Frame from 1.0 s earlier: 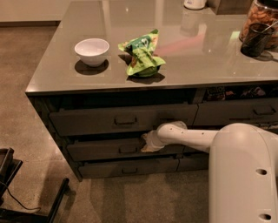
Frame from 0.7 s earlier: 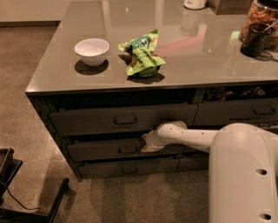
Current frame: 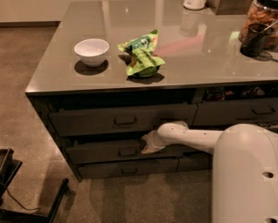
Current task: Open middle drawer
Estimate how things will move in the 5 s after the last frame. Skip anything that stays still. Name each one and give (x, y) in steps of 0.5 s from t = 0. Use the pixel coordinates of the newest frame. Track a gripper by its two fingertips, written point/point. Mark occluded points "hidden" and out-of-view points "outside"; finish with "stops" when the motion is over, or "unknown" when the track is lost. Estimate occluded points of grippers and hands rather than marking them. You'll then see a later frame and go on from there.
robot gripper: (142, 138)/(142, 152) (143, 141)/(143, 156) (143, 144)/(143, 158) (142, 141)/(143, 158) (142, 138)/(144, 160) (144, 139)/(147, 167) (146, 139)/(150, 174) (149, 139)/(152, 176) (150, 140)/(153, 178) (150, 142)/(153, 179) (148, 143)/(151, 179)

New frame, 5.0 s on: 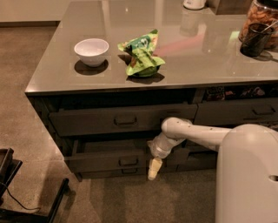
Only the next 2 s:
robot gripper: (148, 143)/(151, 179) (147, 142)/(150, 178) (147, 144)/(151, 180) (148, 146)/(152, 183) (150, 151)/(155, 187)

